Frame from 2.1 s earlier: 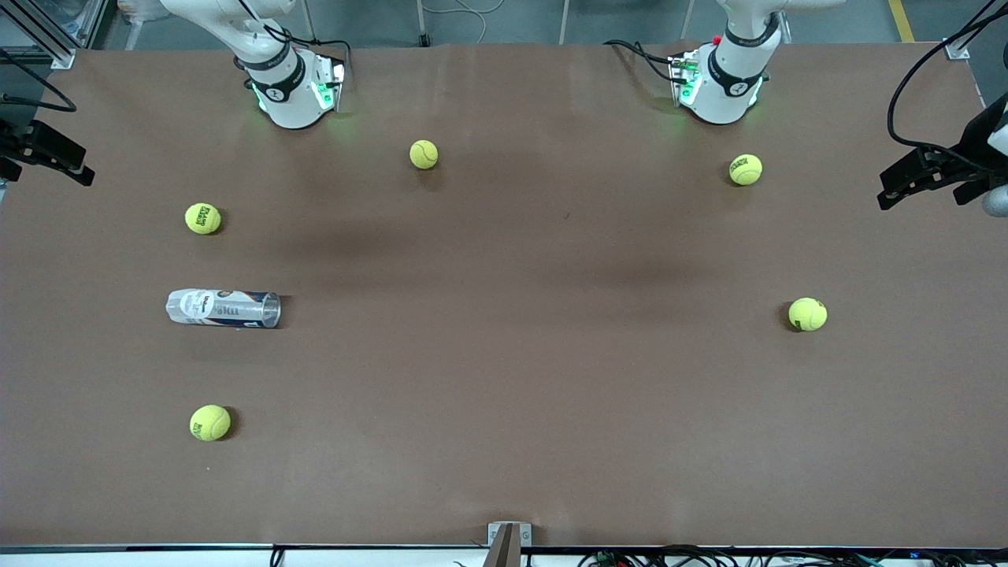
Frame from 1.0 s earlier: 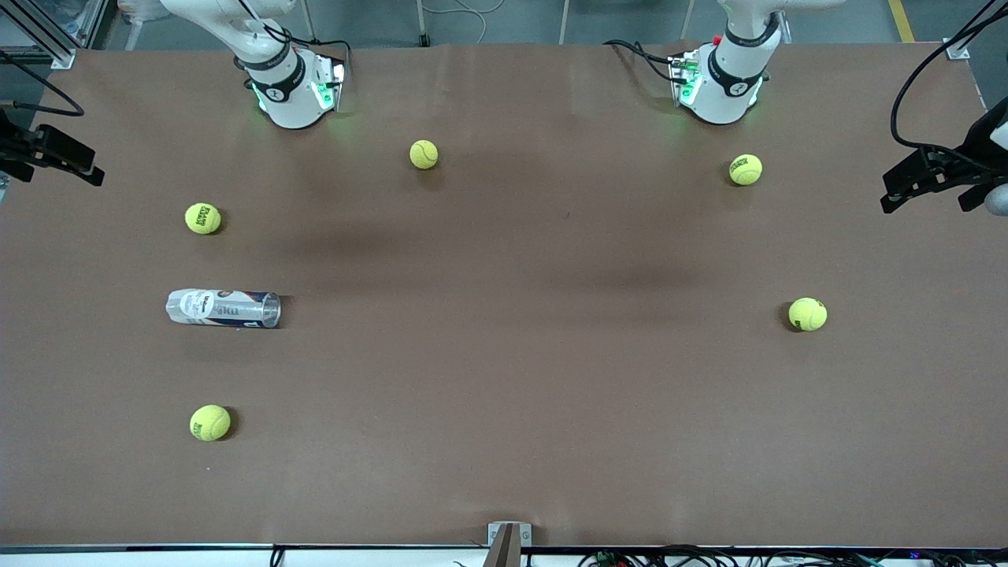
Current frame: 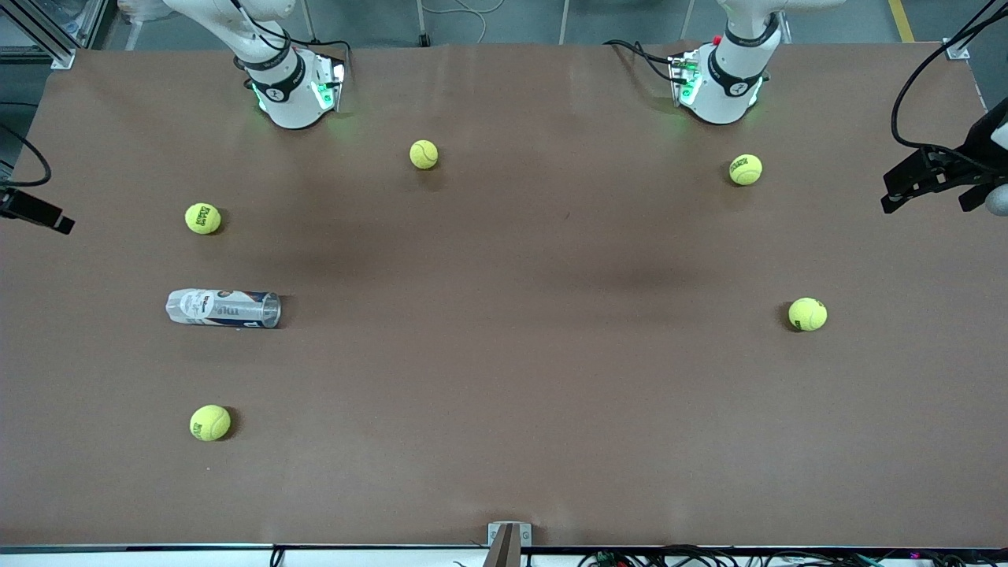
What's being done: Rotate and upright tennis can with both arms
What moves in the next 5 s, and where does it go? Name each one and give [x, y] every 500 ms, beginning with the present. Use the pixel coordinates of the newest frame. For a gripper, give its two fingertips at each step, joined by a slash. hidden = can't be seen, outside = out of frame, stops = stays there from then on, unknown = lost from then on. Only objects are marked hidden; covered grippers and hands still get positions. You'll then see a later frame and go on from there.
clear tennis can with white and blue label: [224, 309] [224, 309] [224, 309] [224, 309] [224, 309] [224, 309] [225, 308] [227, 305] [229, 303] [248, 300] [330, 295]
robot's right gripper: [13, 212]/[70, 228] [59, 209]/[78, 258] [127, 239]/[132, 291] [185, 278]/[180, 324] [207, 279]/[201, 321] [221, 285]/[214, 326] [230, 289]/[223, 328] [237, 292]/[232, 325] [240, 287]/[238, 316] [254, 284]/[255, 314] [336, 280]/[337, 311]

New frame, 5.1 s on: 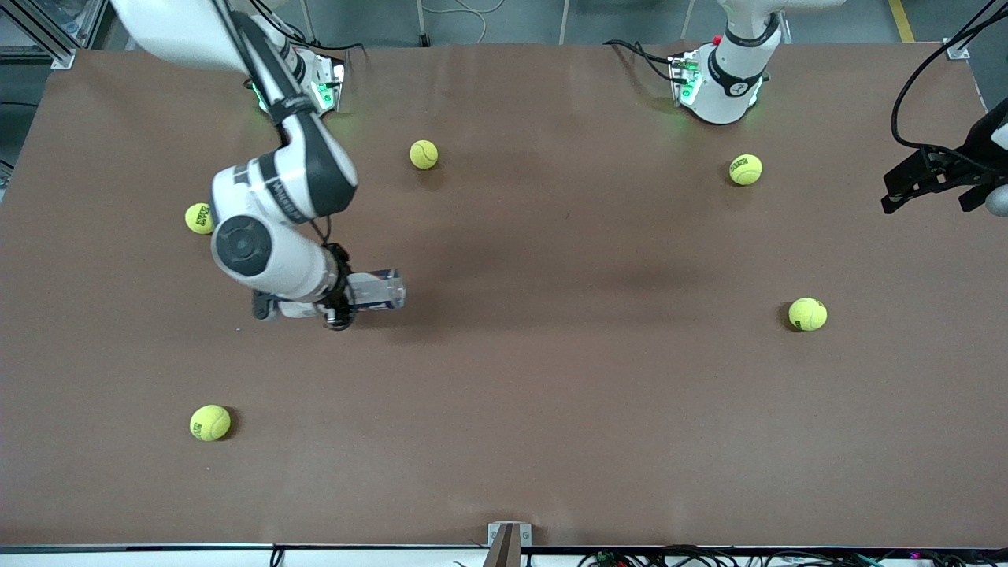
clear tennis can with white and blue label: [343, 294] [424, 297] [483, 304] [531, 306] [542, 305] [544, 306] [545, 311] stops
robot's left gripper: [887, 208]/[959, 206] [886, 208]/[958, 206] [834, 217]/[895, 219] [761, 242]/[802, 245] [708, 290]/[728, 289] [658, 317]/[669, 312] [629, 316]/[637, 313] [618, 304]/[622, 304] [593, 305]/[598, 306] [584, 312]/[589, 313] [581, 314]/[582, 314]
robot's right gripper: [349, 278]/[350, 310] [433, 281]/[432, 312] [503, 293]/[501, 323] [540, 295]/[541, 322] [549, 292]/[553, 317] [548, 297]/[551, 321] [549, 292]/[552, 327] [551, 287]/[554, 324] [549, 275]/[553, 314] [479, 291]/[495, 335] [334, 313]/[371, 350]

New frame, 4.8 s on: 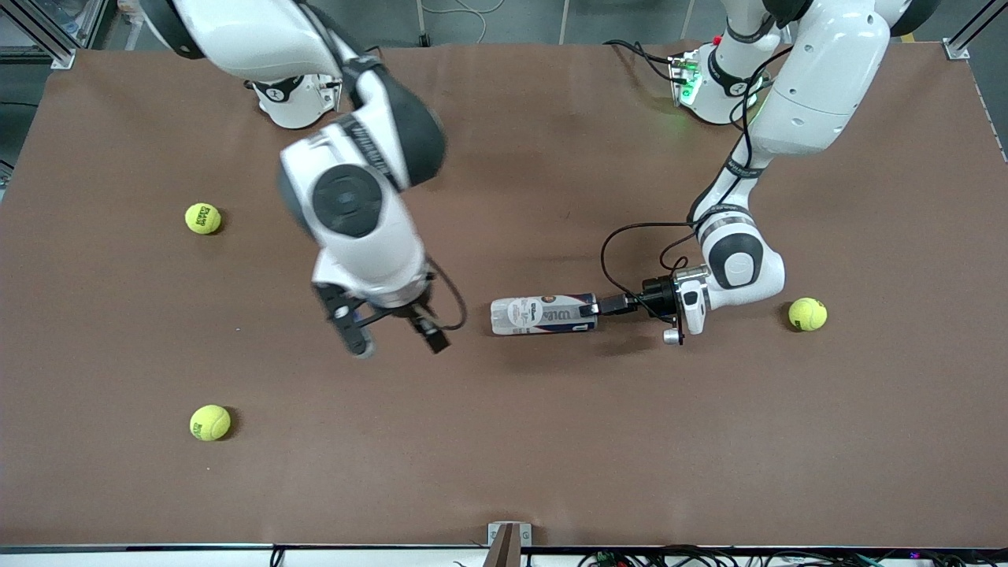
clear tennis can with white and blue label: [545, 315] [545, 323] [565, 326] [562, 308] [531, 271] [511, 231] [515, 227] stops
robot's left gripper: [581, 313]/[583, 313] [582, 322]/[582, 323] [598, 329]/[599, 329] [576, 317]/[578, 316] [525, 265]/[528, 264] [493, 228]/[495, 227] [489, 230]/[497, 227] [471, 231]/[506, 222] [513, 254]/[566, 238] [650, 282]/[708, 265] [793, 264]/[859, 253]
robot's right gripper: [405, 298]/[434, 341] [230, 324]/[277, 348] [113, 319]/[168, 328] [62, 310]/[119, 314] [53, 311]/[112, 313] [44, 277]/[106, 277] [51, 260]/[114, 260] [39, 251]/[105, 250] [43, 232]/[109, 229] [33, 211]/[99, 206] [21, 189]/[90, 184]

